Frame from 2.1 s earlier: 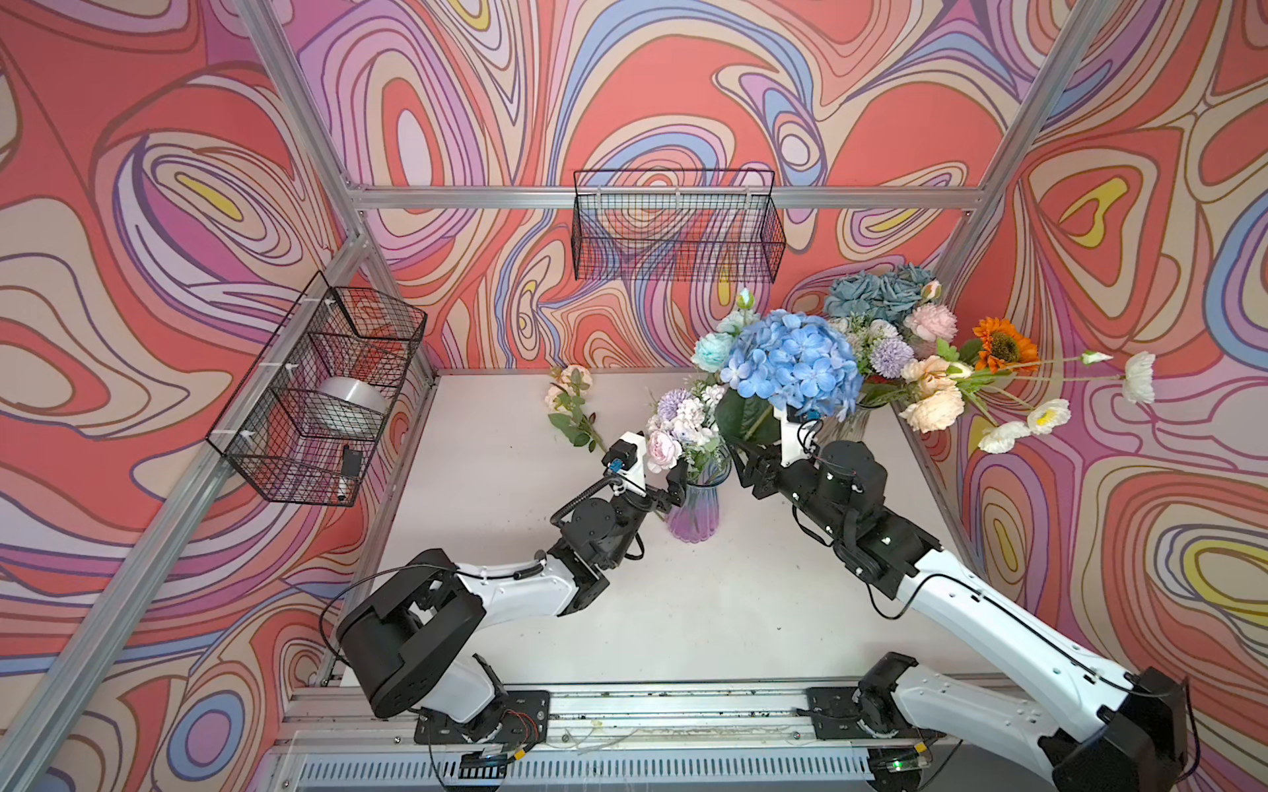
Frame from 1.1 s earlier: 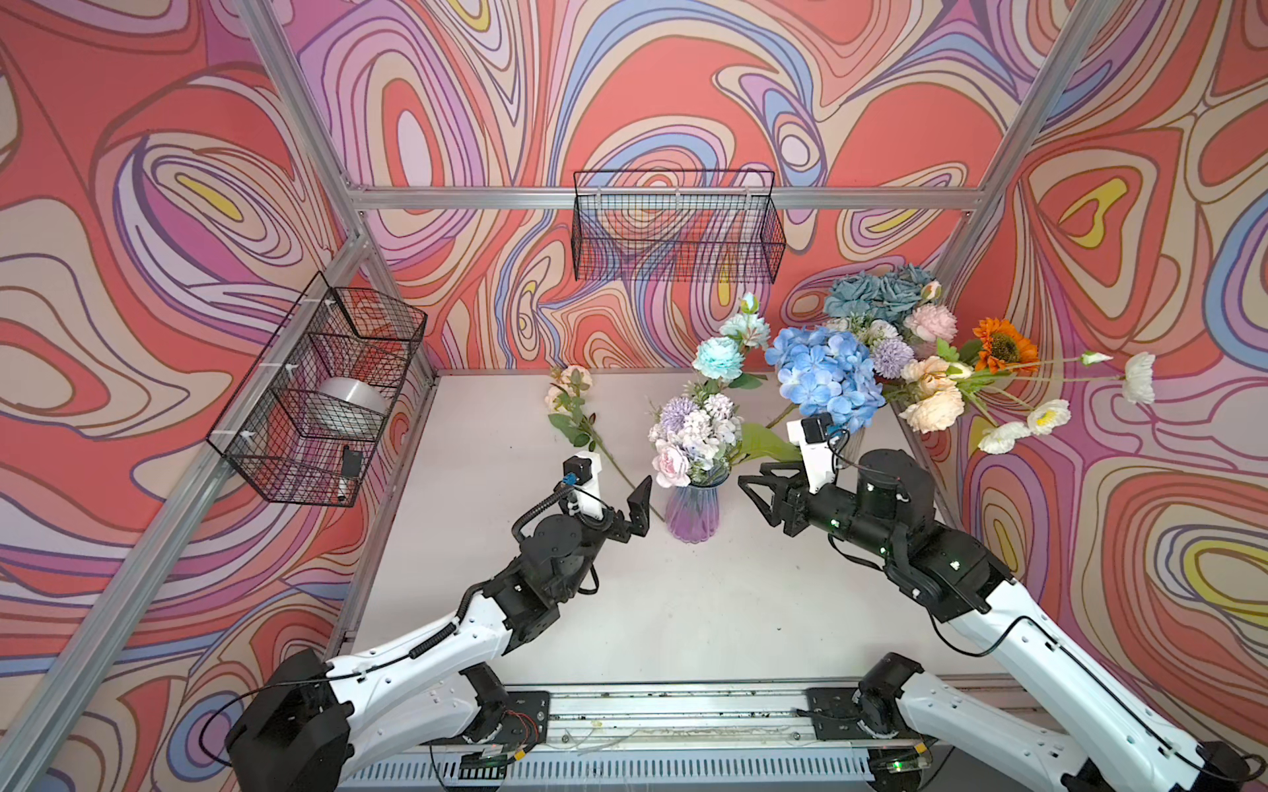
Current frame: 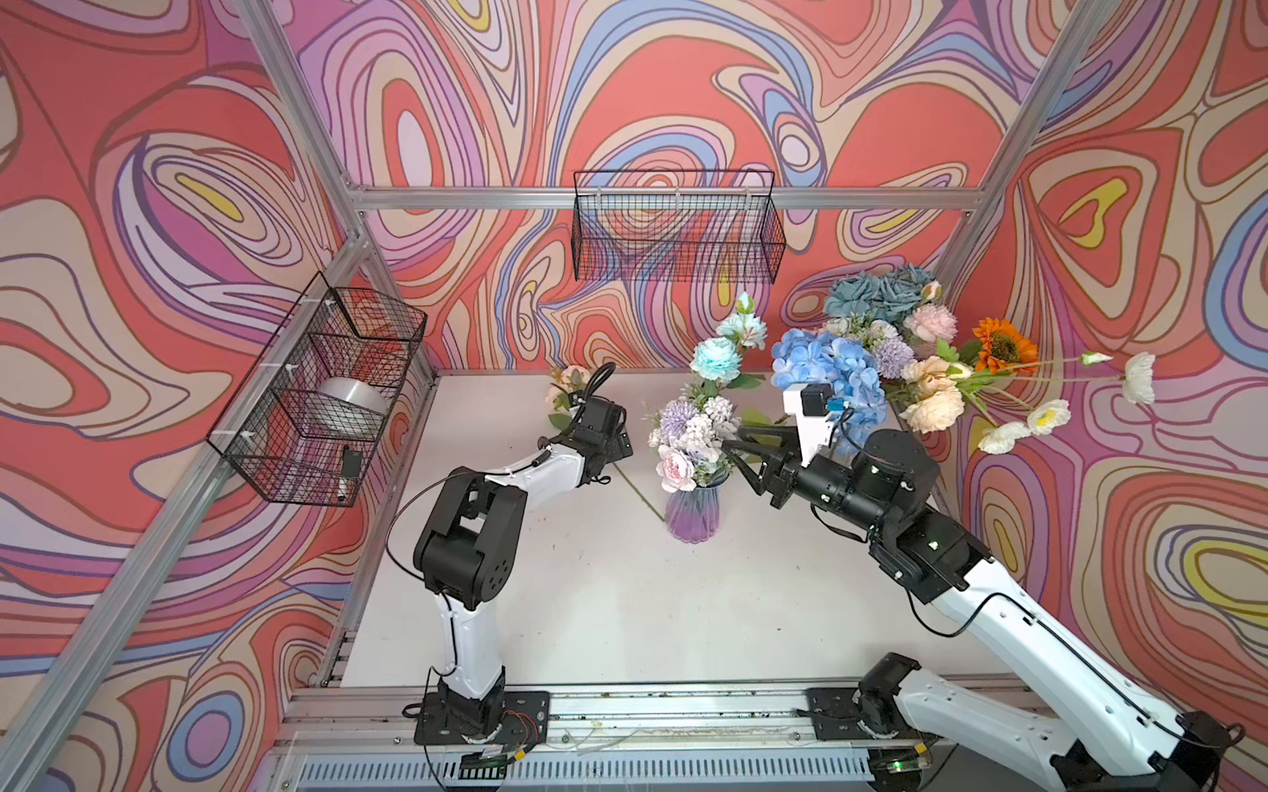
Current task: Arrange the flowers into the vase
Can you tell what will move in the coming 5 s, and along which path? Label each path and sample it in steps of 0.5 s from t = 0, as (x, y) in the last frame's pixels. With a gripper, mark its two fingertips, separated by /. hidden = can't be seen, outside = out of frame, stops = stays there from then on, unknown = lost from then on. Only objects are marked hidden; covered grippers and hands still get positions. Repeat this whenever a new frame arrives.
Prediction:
peach rose stem: (588, 426) (588, 426) (587, 427) (579, 431) (572, 426) (572, 405) (581, 399) (584, 388) (589, 359) (582, 321) (590, 292)
lilac, white and pink flower bunch: (693, 444) (693, 444) (693, 444) (693, 444) (693, 444) (693, 443) (690, 442) (689, 437) (699, 426) (710, 420) (711, 424)
robot's left gripper: (575, 450)/(618, 437) (591, 456)/(611, 445) (593, 447)/(605, 439) (595, 443)/(597, 442) (580, 441)/(583, 439) (582, 428)/(585, 427) (592, 436)/(594, 435) (594, 435)/(597, 434) (608, 423)/(611, 423) (611, 395)/(613, 395) (619, 370)/(622, 370)
robot's right gripper: (724, 443)/(738, 430) (723, 443)/(738, 431) (726, 444)/(740, 432) (736, 443)/(750, 431) (743, 475)/(762, 462) (718, 494)/(737, 482) (682, 489)/(712, 467) (670, 467)/(702, 449) (692, 448)/(709, 442) (706, 444)/(721, 440) (711, 447)/(725, 444)

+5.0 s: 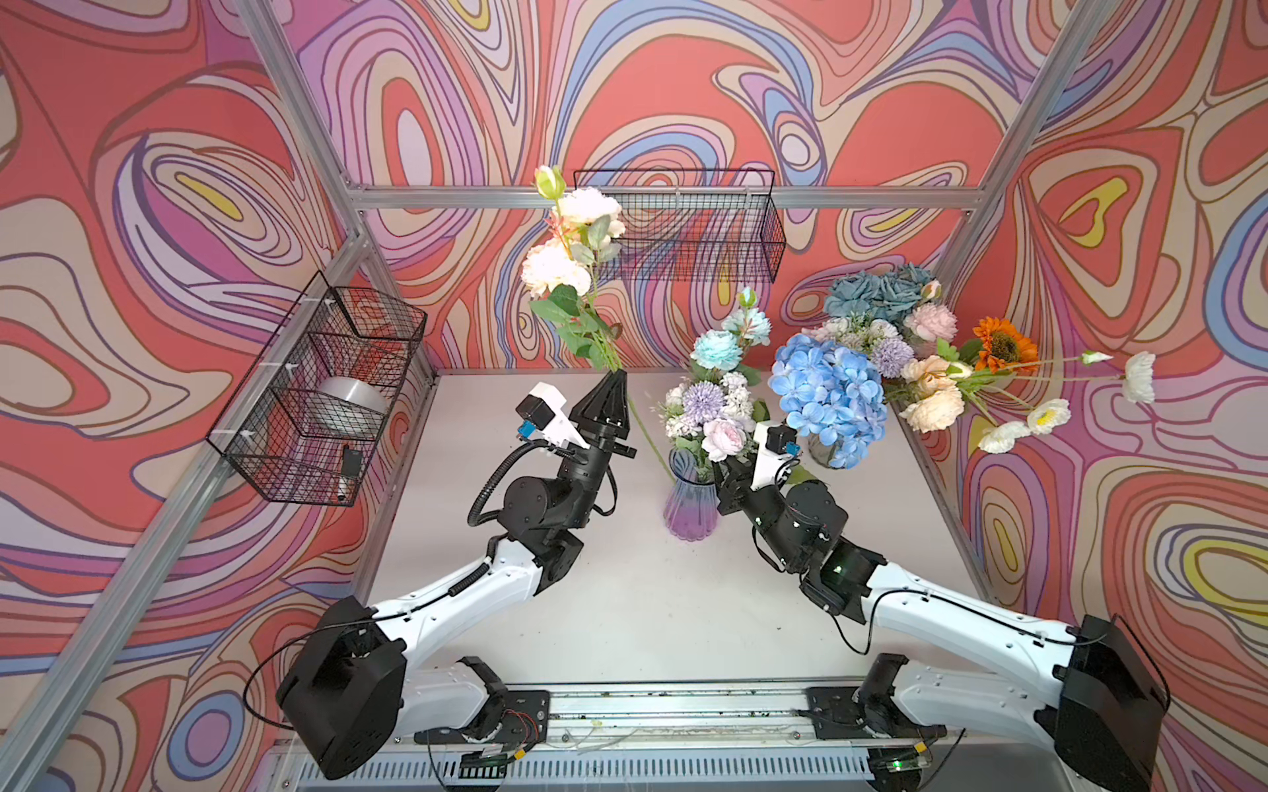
peach rose stem: (588, 293) (621, 291) (674, 349) (661, 389) (630, 411) (651, 424) (665, 442) (652, 448) (650, 449) (650, 449) (631, 428)
blue hydrangea stem: (812, 412) (813, 412) (814, 410) (796, 386) (795, 384) (788, 379) (781, 375) (783, 376) (783, 376) (783, 376) (756, 359)
turquoise flower stem: (725, 364) (724, 365) (718, 366) (691, 372) (680, 376) (676, 379) (663, 383) (668, 386) (668, 386) (668, 386) (652, 372)
robot's left gripper: (620, 371)/(623, 372) (644, 363)/(647, 364) (680, 411)/(683, 412) (674, 431)/(689, 436) (648, 435)/(670, 443) (665, 446)/(669, 447) (678, 469)/(701, 479) (642, 474)/(691, 496) (607, 509)/(656, 516) (592, 498)/(640, 495) (569, 500)/(615, 490)
robot's right gripper: (711, 447)/(724, 444) (715, 447)/(729, 445) (720, 448)/(733, 446) (728, 448)/(740, 447) (728, 447)/(741, 447) (728, 448)/(740, 447) (723, 453)/(741, 452) (722, 476)/(764, 469) (702, 518)/(745, 503) (682, 509)/(725, 487) (663, 483)/(700, 467)

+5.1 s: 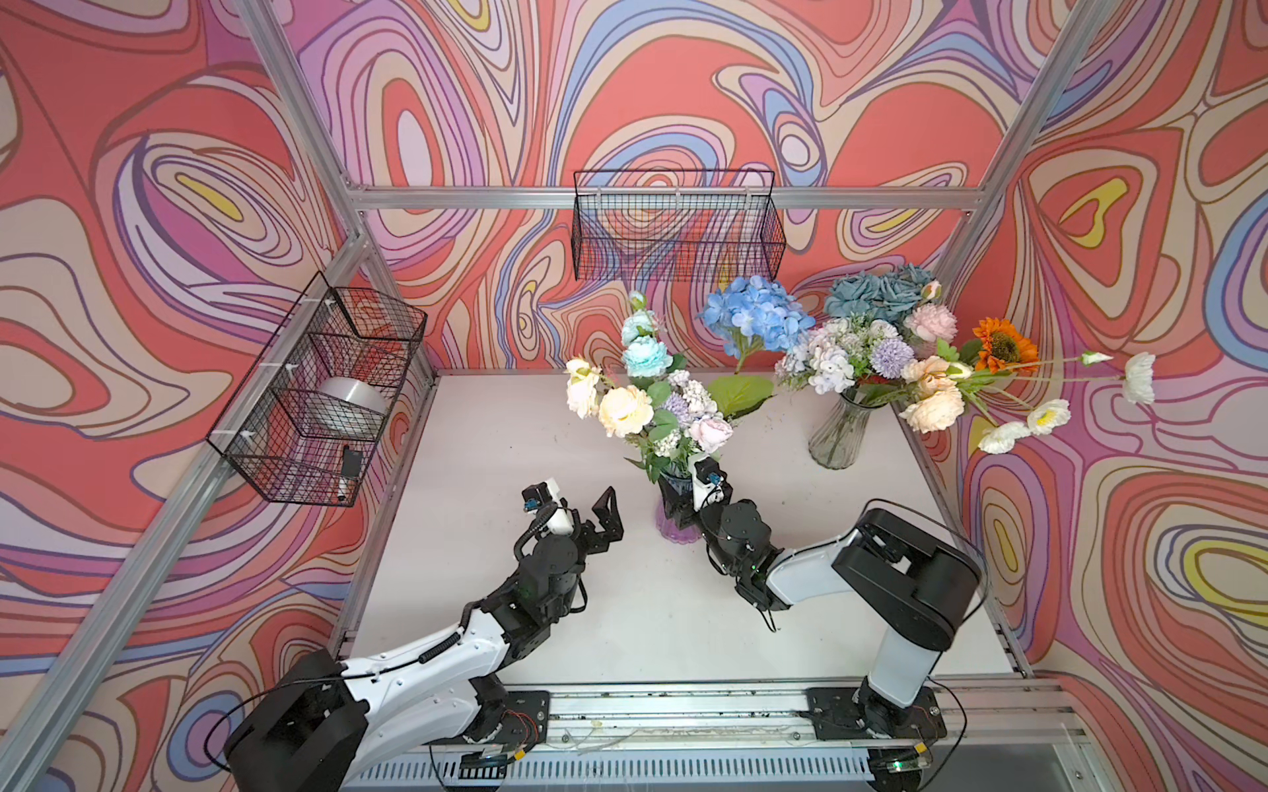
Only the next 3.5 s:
peach rose stem: (624, 420) (610, 404) (605, 369) stops
blue hydrangea stem: (747, 352) (743, 356) (726, 320) (715, 317) stops
purple glass vase: (682, 501) (662, 477) (650, 445) stops
turquoise flower stem: (646, 366) (636, 348) (634, 321) stops
lilac, white and pink flower bunch: (689, 424) (670, 410) (663, 380) stops
robot's left gripper: (566, 499)/(611, 489) (554, 501)/(601, 490) (523, 507)/(571, 490) (469, 505)/(519, 480) (464, 493)/(517, 479) (474, 487)/(524, 482) stops
robot's right gripper: (659, 475)/(692, 461) (642, 450)/(675, 439) (629, 420)/(664, 408) (640, 443)/(682, 427) (702, 439)/(752, 427) (787, 474)/(836, 470) (803, 460)/(849, 463) (799, 455)/(844, 457)

